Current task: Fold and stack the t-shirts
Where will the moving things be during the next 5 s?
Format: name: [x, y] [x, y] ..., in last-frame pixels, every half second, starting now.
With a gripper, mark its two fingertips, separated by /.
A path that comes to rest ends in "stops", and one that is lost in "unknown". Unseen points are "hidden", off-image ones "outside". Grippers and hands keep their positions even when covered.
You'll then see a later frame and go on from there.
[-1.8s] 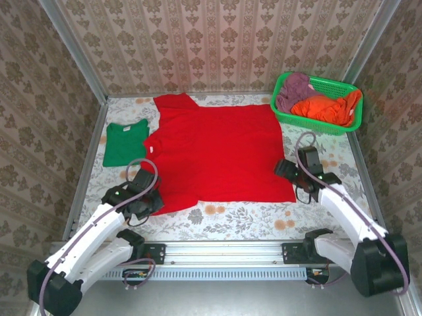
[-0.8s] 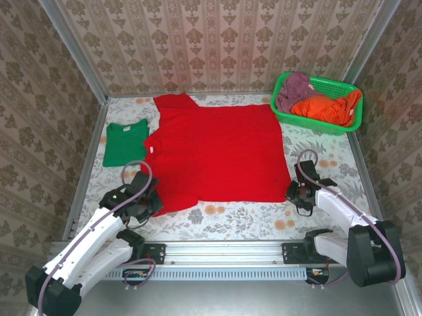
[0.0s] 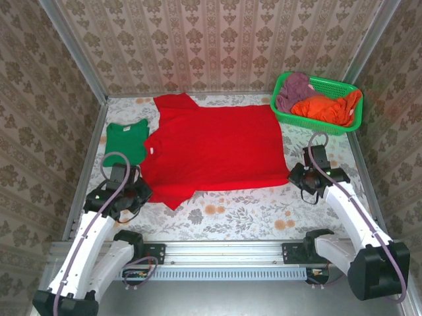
red t-shirt: [212, 149] [210, 145] [209, 141] [208, 137] [209, 135] [209, 135] [209, 135] [209, 135] [209, 135] [213, 139] [220, 147]
left gripper: [148, 194]/[147, 192] [150, 182]/[149, 180] [148, 168]/[147, 166] [147, 153]/[146, 151] [149, 142]/[148, 140] [150, 137]/[148, 135] [151, 136]/[150, 134] [156, 134]/[152, 128] [162, 129]/[154, 118] [173, 149]/[166, 138] [181, 170]/[175, 158]
right gripper: [288, 178]/[289, 175] [283, 160]/[284, 157] [276, 141]/[278, 139] [273, 132]/[275, 129] [274, 131]/[275, 129] [279, 138]/[280, 136] [279, 138]/[280, 135] [273, 131]/[276, 125] [267, 124]/[272, 113] [263, 146]/[268, 135] [263, 170]/[268, 158]

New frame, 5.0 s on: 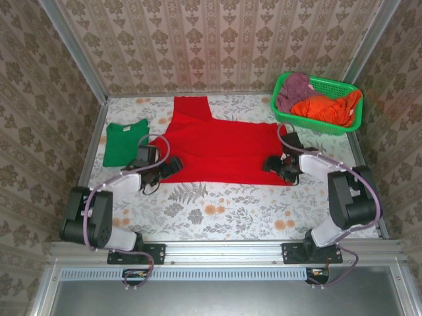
red t-shirt: [220, 147] [222, 156] [224, 162] [224, 162] [224, 162] [224, 162] [224, 162] [224, 162] [223, 164] [222, 173] [222, 176]
left gripper: [181, 170]/[175, 158] [161, 163]/[152, 152] [144, 157]/[133, 148] [138, 158]/[127, 149] [135, 158]/[124, 151] [136, 159]/[125, 151] [137, 159]/[126, 151] [165, 159]/[155, 149] [191, 164]/[183, 153] [185, 171]/[179, 160] [179, 142]/[177, 130]
right gripper: [263, 170]/[268, 158] [241, 172]/[242, 159] [218, 177]/[216, 164] [193, 192]/[187, 181] [180, 203]/[171, 193] [186, 202]/[177, 191] [193, 202]/[184, 192] [218, 181]/[215, 170] [243, 163]/[246, 151] [244, 168]/[247, 156] [241, 157]/[244, 145]

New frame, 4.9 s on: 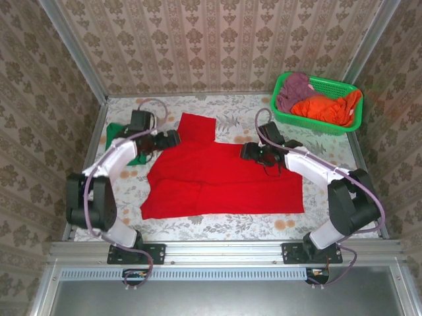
left gripper: [179, 143]/[176, 131] [177, 136]/[179, 127] [179, 136]/[183, 128] [179, 135]/[182, 131] [179, 135]/[181, 132] [179, 136]/[181, 133] [179, 136]/[181, 133] [178, 136]/[180, 133] [175, 123]/[177, 120] [172, 132]/[173, 130] [168, 150]/[169, 147]
right gripper: [241, 157]/[244, 145] [242, 158]/[245, 145] [243, 158]/[246, 145] [245, 157]/[249, 145] [264, 154]/[264, 143] [295, 147]/[288, 140] [298, 149]/[292, 144] [296, 148]/[293, 145] [294, 138]/[292, 136] [296, 146]/[295, 144] [299, 160]/[299, 158]

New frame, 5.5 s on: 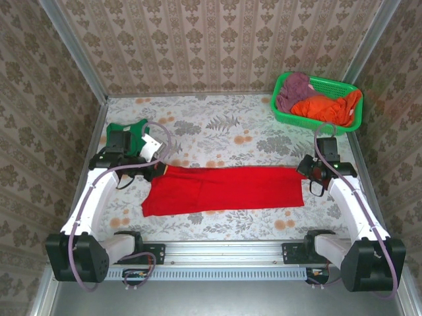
left gripper: [165, 171]/[166, 168] [164, 171]/[165, 168] [162, 180]/[164, 177] [160, 189]/[163, 187] [161, 195]/[163, 192] [173, 180]/[176, 169] [188, 177]/[185, 165] [192, 177]/[189, 165] [195, 177]/[192, 165] [198, 177]/[195, 165] [199, 177]/[196, 165]
right gripper: [299, 172]/[298, 169] [297, 171]/[297, 169] [296, 174]/[296, 171] [296, 177]/[296, 174] [291, 178]/[292, 175] [260, 173]/[264, 161] [247, 182]/[246, 169] [249, 183]/[250, 171] [253, 184]/[256, 171] [256, 185]/[261, 172] [258, 187]/[262, 174]

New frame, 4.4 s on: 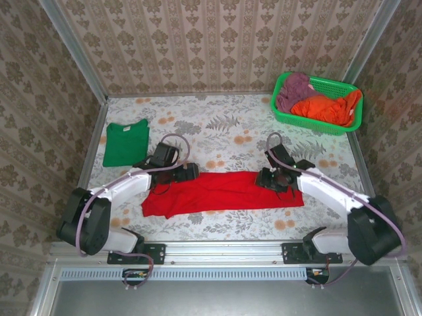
left gripper: [198, 177]/[195, 165] [198, 177]/[196, 165] [199, 177]/[196, 165] [191, 178]/[187, 166] [181, 178]/[176, 167] [172, 179]/[165, 168] [164, 183]/[157, 172] [163, 192]/[156, 180] [163, 192]/[156, 180] [165, 191]/[158, 180] [173, 185]/[167, 173]
right gripper: [256, 184]/[260, 172] [257, 187]/[262, 174] [259, 189]/[263, 176] [248, 188]/[251, 175] [234, 186]/[235, 173] [220, 188]/[220, 176] [207, 199]/[203, 189] [184, 183]/[180, 173] [187, 182]/[183, 174] [197, 179]/[195, 171] [212, 179]/[212, 170]

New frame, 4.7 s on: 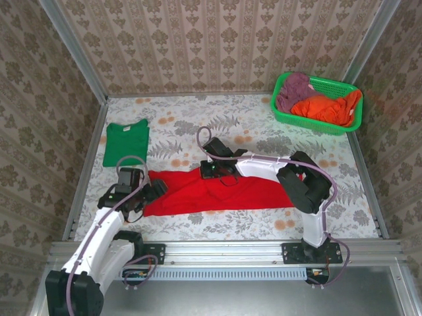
red t-shirt: [223, 191] [225, 188] [227, 185] [229, 182] [221, 175] [213, 167] [208, 162] [209, 161] [210, 160] [214, 159] [217, 159]
left gripper: [166, 191]/[159, 180] [178, 180]/[172, 169] [190, 170]/[186, 158] [202, 159]/[199, 147] [209, 143]/[207, 131] [216, 126]/[214, 114] [216, 125]/[216, 113] [208, 146]/[207, 134] [200, 168]/[199, 155] [190, 172]/[188, 160] [176, 177]/[180, 164]
right gripper: [202, 177]/[201, 169] [218, 181]/[219, 171] [234, 184]/[237, 173] [251, 188]/[255, 175] [231, 189]/[233, 176] [212, 190]/[212, 178] [202, 182]/[202, 170] [205, 161]/[206, 149] [208, 139]/[211, 128] [215, 133]/[217, 121] [222, 155]/[219, 144]

